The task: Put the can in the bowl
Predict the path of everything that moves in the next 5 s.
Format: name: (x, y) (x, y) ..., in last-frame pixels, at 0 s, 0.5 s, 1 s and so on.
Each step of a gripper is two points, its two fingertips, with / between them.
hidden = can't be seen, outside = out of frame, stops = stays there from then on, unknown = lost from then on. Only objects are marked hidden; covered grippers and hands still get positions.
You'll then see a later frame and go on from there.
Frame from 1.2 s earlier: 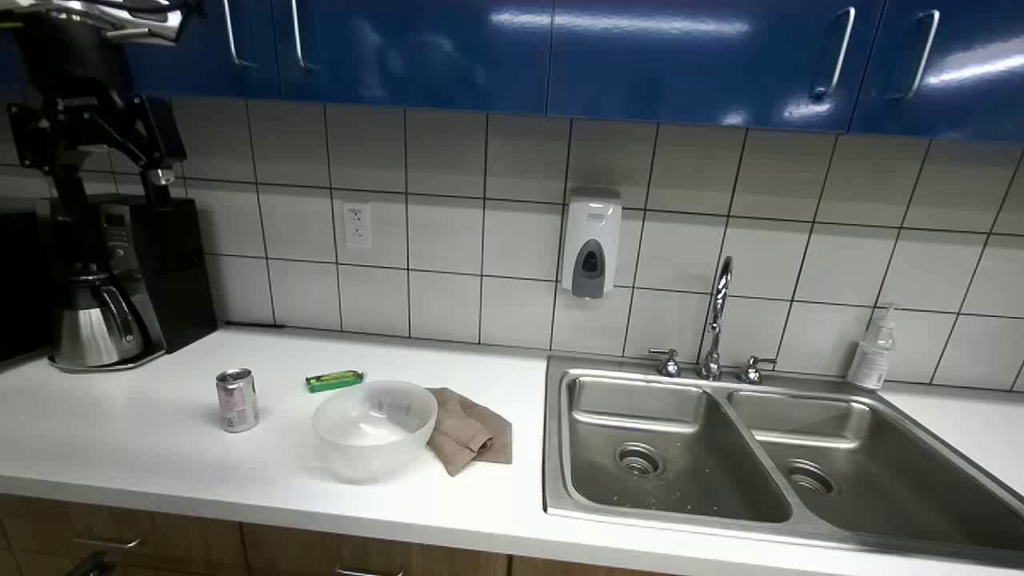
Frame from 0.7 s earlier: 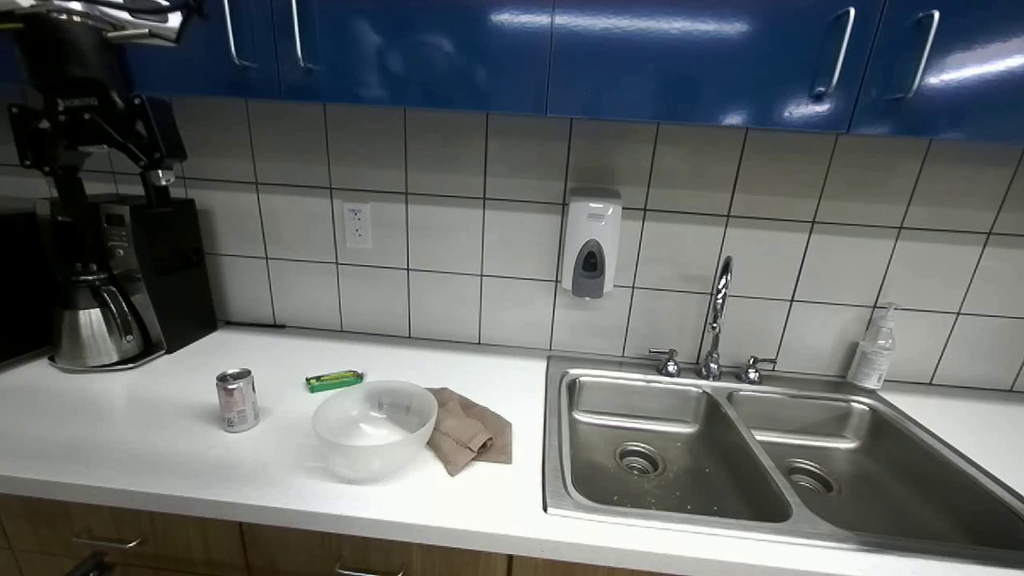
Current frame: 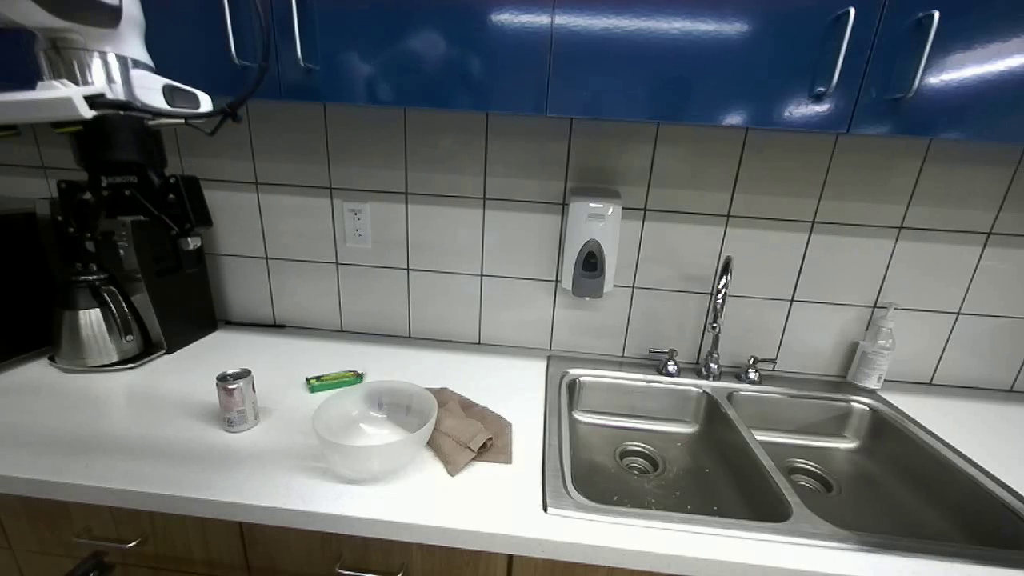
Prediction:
silver soda can: (237, 400) (237, 400) (237, 400) (237, 400) (237, 400) (237, 400) (237, 400) (237, 400) (236, 399) (231, 376) (239, 350)
gripper: (191, 268)/(118, 272) (206, 324)/(142, 326) (236, 343)/(180, 345) (253, 362)/(204, 362) (257, 369)/(211, 369) (260, 379)/(214, 379) (257, 388)/(212, 389) (258, 396)/(212, 398) (251, 400)/(220, 402) (250, 382)/(219, 383) (247, 354)/(214, 355)

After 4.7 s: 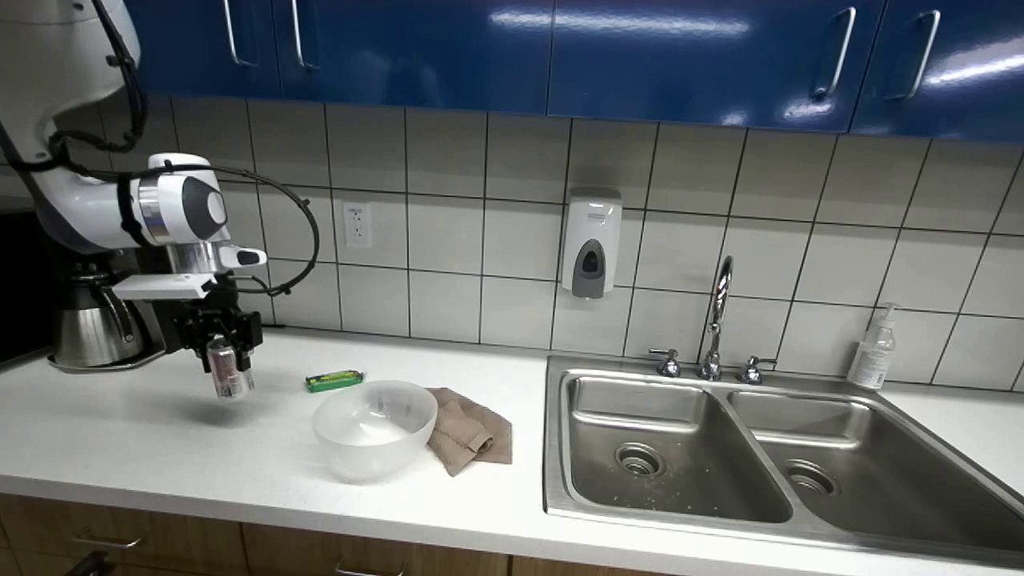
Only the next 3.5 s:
silver soda can: (229, 366) (245, 341) (296, 326) (353, 352) (383, 393) (378, 410) stops
gripper: (246, 371)/(214, 372) (255, 344)/(223, 345) (309, 328)/(280, 326) (368, 353)/(341, 348) (397, 399)/(371, 394) (390, 422)/(365, 417) (381, 416)/(357, 411) (381, 416)/(346, 409)

